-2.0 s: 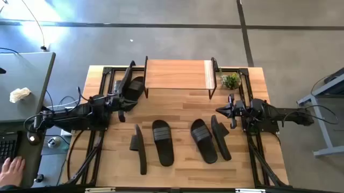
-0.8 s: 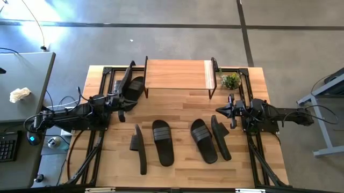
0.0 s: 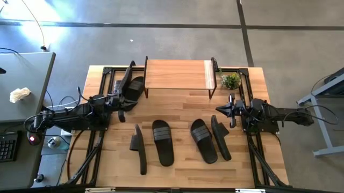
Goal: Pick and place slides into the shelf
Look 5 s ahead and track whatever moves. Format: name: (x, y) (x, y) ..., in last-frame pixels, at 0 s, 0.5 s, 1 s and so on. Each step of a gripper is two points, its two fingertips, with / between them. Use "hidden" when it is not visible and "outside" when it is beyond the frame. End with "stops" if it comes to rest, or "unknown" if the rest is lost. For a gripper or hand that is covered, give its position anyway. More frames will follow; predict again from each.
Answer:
robot's left gripper: (138, 104)/(138, 104) (124, 94)/(124, 94) (109, 92)/(109, 92) (117, 94)/(117, 94) (130, 99)/(130, 99) (134, 101)/(134, 101) (139, 104)/(139, 104) stops
robot's right gripper: (216, 109)/(216, 109) (225, 98)/(225, 98) (246, 102)/(246, 102) (237, 105)/(236, 103) (236, 126)/(237, 124) (233, 142)/(234, 139) (231, 133)/(233, 130) (228, 135)/(230, 133) (229, 136)/(231, 133) (230, 131)/(232, 128) (226, 132)/(229, 126)

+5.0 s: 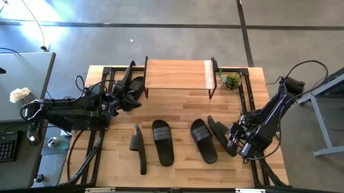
black slide sandal: (221, 136) (220, 135) (218, 132) (215, 130) (212, 122) (206, 98) (199, 76) (195, 64) (197, 69) (199, 73) (202, 72)
robot's right gripper: (226, 132)/(229, 126) (222, 131)/(225, 125) (219, 127)/(221, 123) (218, 126)/(218, 126) (216, 119)/(216, 119) (214, 87)/(214, 87) (203, 60)/(203, 60) (197, 58)/(197, 58) (204, 64)/(204, 64) stops

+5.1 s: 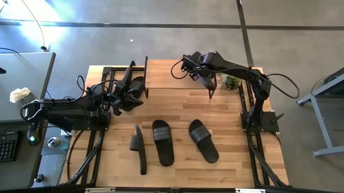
robot's right gripper: (204, 65)/(206, 63) (201, 65)/(204, 63) (200, 70)/(203, 68) (204, 108)/(205, 105) (214, 134)/(214, 129) (215, 136)/(215, 132) (209, 144)/(209, 140) (205, 138)/(206, 134) (204, 138)/(203, 135) (199, 136)/(199, 132) (198, 133)/(198, 132)

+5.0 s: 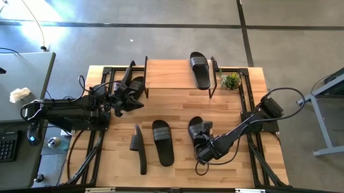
black slide sandal: (199, 138) (192, 117) (184, 97) (176, 76) (179, 70) (182, 71) (184, 70) stops
robot's right gripper: (198, 133)/(198, 132) (189, 135)/(189, 135) (180, 108)/(180, 108) (179, 65)/(179, 65) (180, 60)/(180, 60) (182, 63)/(182, 63) (184, 61)/(184, 61) (184, 64)/(184, 63) (183, 67)/(183, 64) (184, 66)/(184, 61) (182, 70)/(182, 65)

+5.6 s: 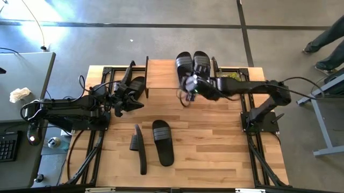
black slide sandal: (163, 143) (163, 143) (163, 143) (163, 143) (163, 142) (163, 142) (164, 140) (166, 133) (178, 144) (197, 149) (203, 132)
robot's right gripper: (184, 81)/(186, 75) (183, 125)/(184, 119) (175, 143)/(175, 137) (170, 140)/(170, 135) (168, 140)/(168, 135) (167, 136)/(168, 131) (167, 133)/(167, 131) (165, 126)/(165, 126) (181, 126)/(181, 126) (203, 145)/(203, 145) (209, 123)/(209, 123)

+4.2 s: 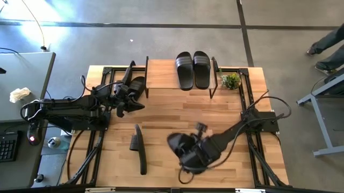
black slide sandal: (186, 153) (204, 147) (203, 122) (201, 115) (200, 111) stops
robot's right gripper: (188, 139)/(188, 139) (212, 138)/(212, 138) (210, 115)/(210, 115) (208, 107)/(208, 107) (207, 105)/(207, 105) (207, 107)/(209, 106) (208, 110)/(211, 109) (204, 118)/(208, 116) (204, 143)/(207, 140) (199, 155)/(199, 155) (197, 146)/(197, 146)

